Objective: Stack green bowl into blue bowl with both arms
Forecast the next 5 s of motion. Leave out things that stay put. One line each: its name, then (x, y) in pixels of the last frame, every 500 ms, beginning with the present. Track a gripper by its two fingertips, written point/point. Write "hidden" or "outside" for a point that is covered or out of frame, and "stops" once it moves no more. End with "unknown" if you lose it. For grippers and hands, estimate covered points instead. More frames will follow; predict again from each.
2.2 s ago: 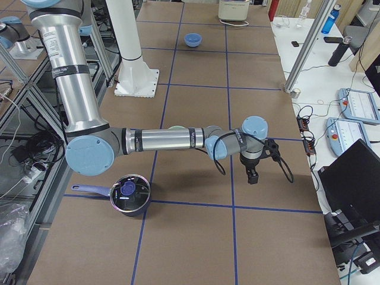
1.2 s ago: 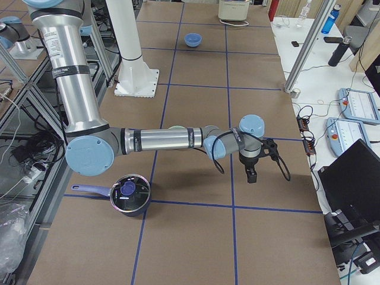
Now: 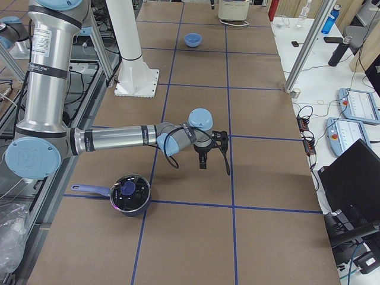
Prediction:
blue bowl: (193, 40) (193, 40) (193, 40) (193, 40) (193, 40) (193, 40) (193, 40) (195, 40) (196, 41) (199, 43) (202, 46)
green bowl: (178, 137) (178, 137) (178, 137) (178, 137) (178, 137) (178, 137) (178, 137) (179, 137) (180, 136) (189, 129) (197, 121)
robot's left gripper: (213, 4)/(213, 8) (210, 13)/(211, 17) (206, 22)/(206, 26) (200, 26)/(200, 30) (197, 31)/(197, 35) (196, 32)/(196, 36) (196, 34)/(196, 37) (196, 36)/(196, 36) (196, 36)/(196, 37) (195, 38)/(195, 38) (202, 41)/(202, 41)
robot's right gripper: (204, 149)/(204, 166) (197, 142)/(196, 158) (193, 136)/(191, 151) (187, 137)/(186, 152) (183, 139)/(181, 154) (179, 140)/(178, 155) (178, 142)/(177, 154) (177, 148)/(177, 149) (177, 147)/(177, 148) (180, 143)/(179, 144) (194, 129)/(194, 130)

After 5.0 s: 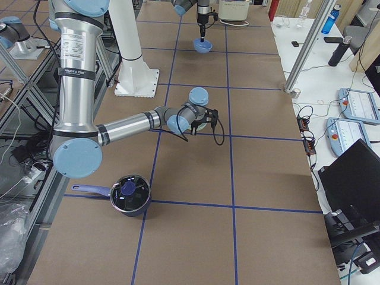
blue bowl: (202, 46) (202, 58) (202, 71) (201, 81) (201, 82) stops
green bowl: (197, 121) (206, 106) (216, 90) (222, 79) (220, 76) (219, 74) (214, 74) (208, 76) (203, 77) stops
robot's left gripper: (202, 42)/(202, 42) (206, 55)/(206, 56) (202, 69)/(202, 70) (200, 76)/(200, 76) (200, 75)/(200, 76) (205, 54)/(206, 59) (215, 25)/(214, 29) (215, 7)/(212, 12) (212, 5)/(209, 9) stops
robot's right gripper: (195, 128)/(195, 129) (212, 106)/(211, 107) (217, 90)/(217, 91) (217, 88)/(217, 88) (217, 88)/(217, 89) (215, 84)/(215, 85) (209, 76)/(209, 77) (201, 77)/(201, 78) (197, 84)/(197, 84) (197, 85)/(197, 86) (200, 84)/(200, 85)

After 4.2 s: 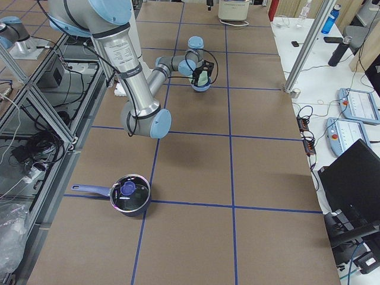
robot's left gripper: (212, 5)/(209, 9) (211, 5)/(209, 9) (210, 5)/(208, 9) (210, 5)/(208, 10) (210, 5)/(208, 10) (210, 6)/(208, 10) (210, 6)/(208, 10) (210, 6)/(208, 10) (212, 3)/(209, 7) outside/(214, 4) outside/(220, 1)
robot's right gripper: (196, 85)/(196, 85) (197, 85)/(197, 85) (202, 85)/(202, 85) (203, 86)/(203, 87) (201, 85)/(200, 86) (200, 85)/(200, 86) (201, 83)/(199, 89) (210, 79)/(208, 91) (232, 97)/(233, 110) (244, 126)/(247, 141) (249, 149)/(253, 166)

